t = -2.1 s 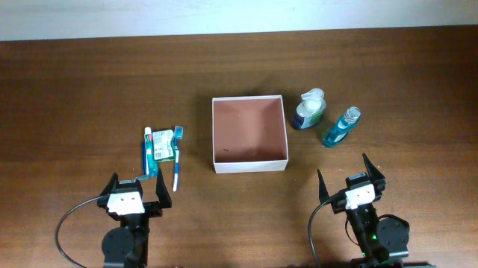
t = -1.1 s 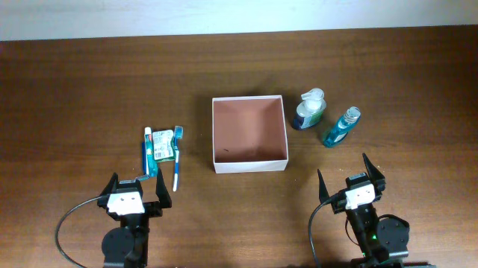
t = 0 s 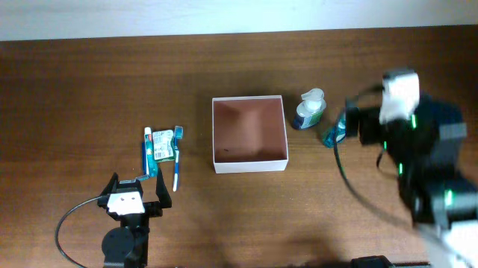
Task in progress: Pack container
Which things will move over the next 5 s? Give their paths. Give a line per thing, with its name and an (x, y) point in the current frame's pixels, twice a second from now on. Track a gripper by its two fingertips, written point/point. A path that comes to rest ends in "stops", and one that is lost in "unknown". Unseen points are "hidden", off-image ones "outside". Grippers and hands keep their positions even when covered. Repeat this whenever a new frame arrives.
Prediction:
robot's right gripper: (347, 98)/(395, 88) (343, 77)/(388, 68) (340, 93)/(384, 92) (357, 102)/(379, 106) (347, 109)/(368, 109) (345, 112)/(362, 110) (342, 110)/(361, 108) (341, 112)/(359, 110) (340, 117)/(356, 115) (342, 115)/(354, 113) (342, 115)/(352, 114)

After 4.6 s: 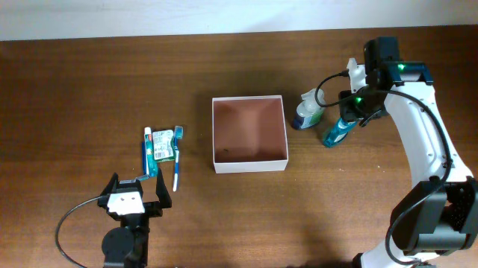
blue mouthwash bottle: (341, 128) (341, 128) (342, 131) (338, 135) (311, 129) (284, 122) (270, 119) (266, 116) (268, 111) (272, 110) (273, 111)
robot's right gripper: (342, 115)/(354, 113) (343, 115)/(352, 114) (344, 117)/(351, 116) (344, 115)/(349, 115) (305, 99)/(311, 97) (268, 107)/(273, 102) (262, 103)/(266, 98) (256, 102)/(260, 97) (256, 100)/(260, 95) (265, 97)/(269, 93) (263, 100)/(267, 95)

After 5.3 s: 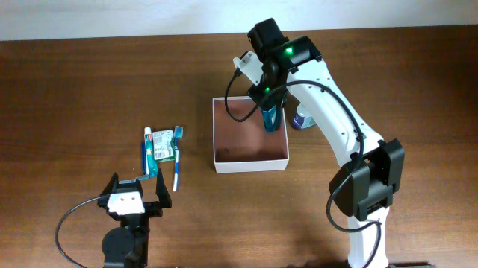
robot's right gripper: (261, 99)/(265, 95) (261, 99)/(265, 95) (260, 100)/(266, 94) (263, 98)/(267, 94) (264, 99)/(272, 89) (261, 101)/(275, 85) (281, 63)/(316, 43) (323, 73)/(362, 70) (313, 92)/(349, 93) (300, 85)/(336, 82) (293, 91)/(327, 88)

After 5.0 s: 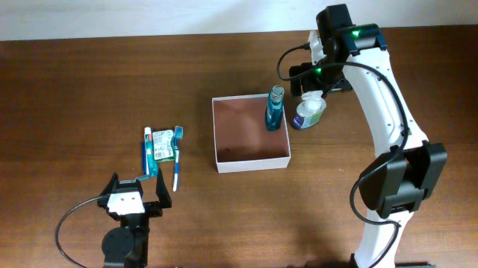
robot's right gripper: (293, 91)/(327, 88) (293, 96)/(326, 93) (295, 98)/(328, 94) (297, 108)/(328, 104) (304, 103)/(336, 102) (309, 103)/(330, 102) (307, 102)/(329, 101) (306, 97)/(328, 96) (308, 98)/(326, 98) (311, 99)/(324, 98) (313, 93)/(325, 93)

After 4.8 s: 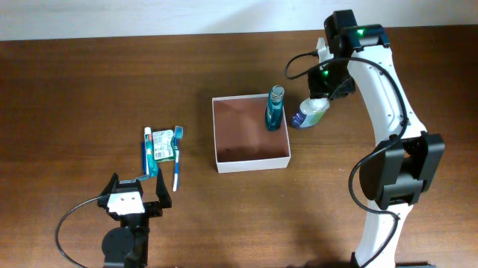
robot's right gripper: (312, 97)/(324, 96) (314, 91)/(327, 90) (315, 94)/(328, 93) (319, 88)/(332, 86) (324, 86)/(337, 83) (323, 94)/(335, 91) (312, 96)/(335, 92) (306, 97)/(338, 91) (310, 96)/(331, 92) (311, 104)/(330, 100) (305, 105)/(334, 100)

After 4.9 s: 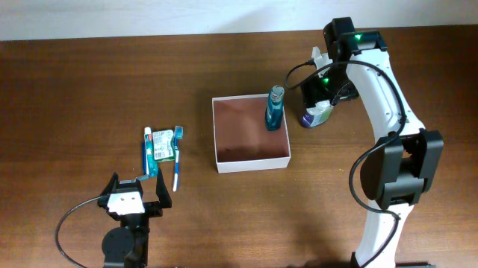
clear soap pump bottle: (318, 109) (318, 109) (318, 109) (318, 109) (318, 109) (326, 114) (341, 125) stops
robot's right gripper: (306, 105)/(334, 100) (304, 99)/(333, 94) (305, 97)/(330, 89) (305, 101)/(327, 89) (310, 101)/(327, 89) (314, 97)/(325, 89) (309, 100)/(330, 87) (307, 95)/(327, 90) (306, 97)/(323, 99) (305, 100)/(319, 102) (305, 103)/(315, 106)

